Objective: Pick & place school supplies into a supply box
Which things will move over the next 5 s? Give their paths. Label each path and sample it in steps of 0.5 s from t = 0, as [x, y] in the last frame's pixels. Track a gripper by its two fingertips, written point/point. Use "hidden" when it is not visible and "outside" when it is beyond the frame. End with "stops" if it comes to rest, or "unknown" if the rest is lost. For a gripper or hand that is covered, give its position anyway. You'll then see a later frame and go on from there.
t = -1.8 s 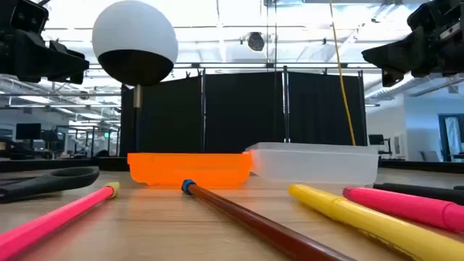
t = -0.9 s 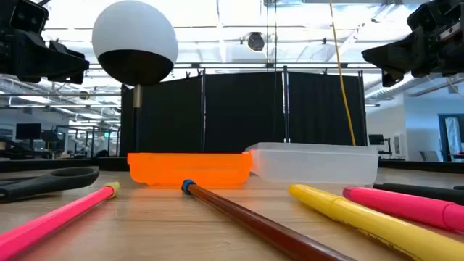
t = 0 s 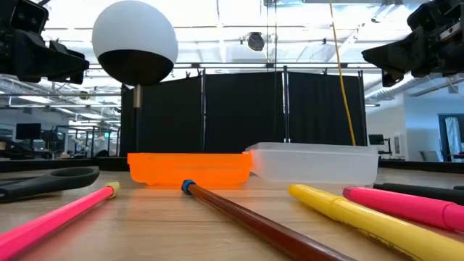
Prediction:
robot's left gripper: [87, 64]/[82, 63] [87, 64]/[82, 63] [87, 64]/[82, 63] [87, 64]/[82, 63] [87, 64]/[82, 63] [91, 35]/[86, 31] [92, 23]/[87, 17] [109, 62]/[108, 56] [85, 18]/[89, 10] [42, 67]/[51, 64] [76, 100]/[84, 99]

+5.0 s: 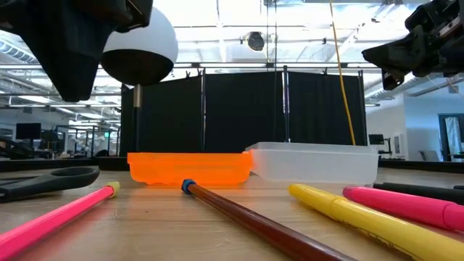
black scissors: [39, 184] [39, 184] [39, 184] [39, 186] [36, 185] [41, 176] [130, 92] [228, 24] [270, 42] [296, 89] [295, 123]
robot's left gripper: [76, 100]/[84, 99] [52, 111]/[88, 106] [23, 171]/[61, 174] [39, 177]/[77, 179] [26, 217]/[64, 217] [45, 206]/[56, 207] [115, 99]/[126, 97] [244, 29]/[252, 23] [268, 46]/[276, 40] [296, 103]/[302, 99] [292, 129]/[299, 125]

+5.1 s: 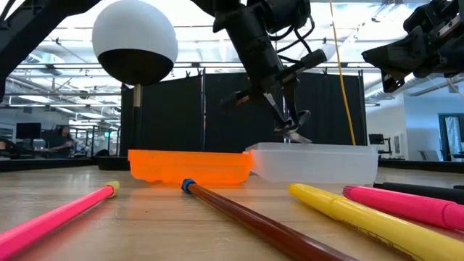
black scissors: [294, 128] [293, 135] [291, 133] [287, 136] [287, 143] [286, 148] hidden hidden hidden hidden hidden
translucent supply box with orange lid: [254, 165] [251, 163] [249, 164] [249, 165] [249, 165] [247, 164] [241, 163] [237, 164] stops
robot's left gripper: [292, 128]/[298, 125] [290, 134]/[297, 131] [293, 132]/[300, 128] [285, 136]/[291, 133] [285, 145]/[291, 143] [282, 157]/[289, 155] [281, 170]/[289, 168] [274, 152]/[301, 142] [251, 19]/[260, 7] outside [145, 15]/[145, 15]
robot's right gripper: [363, 60]/[363, 60] [363, 61]/[363, 61] [363, 61]/[363, 61] [363, 61]/[363, 61] [363, 61]/[363, 61] [363, 62]/[363, 62] [363, 63]/[363, 63] [363, 63]/[363, 63] [364, 69]/[364, 69] [364, 73]/[364, 73] [366, 74]/[366, 74]

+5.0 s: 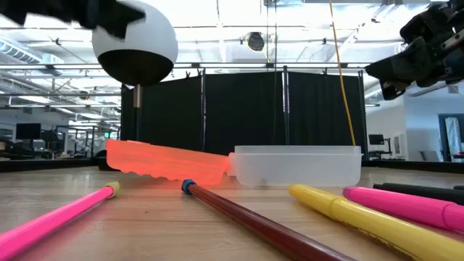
robot's left gripper: [145, 15]/[145, 15] [135, 72]/[135, 72] [139, 82]/[139, 81] [141, 78]/[140, 77] [141, 69]/[141, 68] [141, 66]/[141, 65] [141, 69]/[141, 68] stops
robot's right gripper: [366, 74]/[366, 74] [365, 72]/[365, 72] [359, 59]/[359, 59] [339, 9]/[339, 9] outside outside outside outside outside outside outside

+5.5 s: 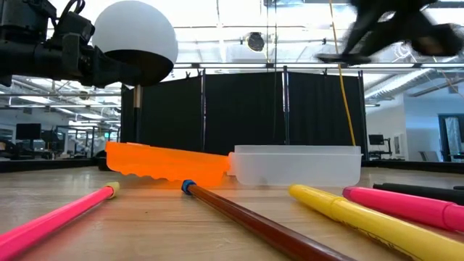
grey and black marker: [344, 59] [273, 107] [262, 150] hidden hidden hidden hidden hidden hidden hidden hidden
robot's left gripper: [141, 71]/[141, 70] [141, 70]/[141, 70] [141, 70]/[141, 70] [141, 70]/[141, 69] [141, 70]/[141, 69] [141, 70]/[141, 69] [141, 67]/[141, 66] [141, 71]/[141, 69] [132, 112]/[133, 110] [132, 103]/[133, 101] [136, 72]/[136, 71]
robot's right gripper: [339, 55]/[343, 59] [272, 102]/[274, 104] [261, 146]/[265, 149] [272, 158]/[276, 160] [261, 149]/[272, 156] [279, 68]/[287, 75] [312, 73]/[313, 73] [320, 71]/[320, 71] [328, 52]/[328, 52] [346, 57]/[346, 57] [353, 39]/[353, 39]

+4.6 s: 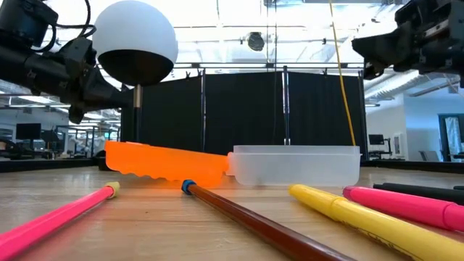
robot's left gripper: [131, 103]/[132, 100] [143, 64]/[143, 63] [198, 61]/[198, 58] [198, 113]/[181, 112] [168, 111]/[137, 115] [151, 158]/[122, 164] [169, 158]/[120, 170] [142, 163]/[83, 172] [144, 171]/[98, 175] [136, 199]/[95, 203] [142, 193]/[98, 199]
robot's right gripper: [351, 47]/[351, 47] [353, 39]/[353, 39] [354, 34]/[354, 34] [353, 38]/[353, 38] [353, 40]/[353, 40] [353, 40]/[353, 40] [353, 46]/[353, 46] [352, 48]/[352, 48] [352, 50]/[352, 50] [352, 54]/[352, 54] [352, 56]/[352, 56]

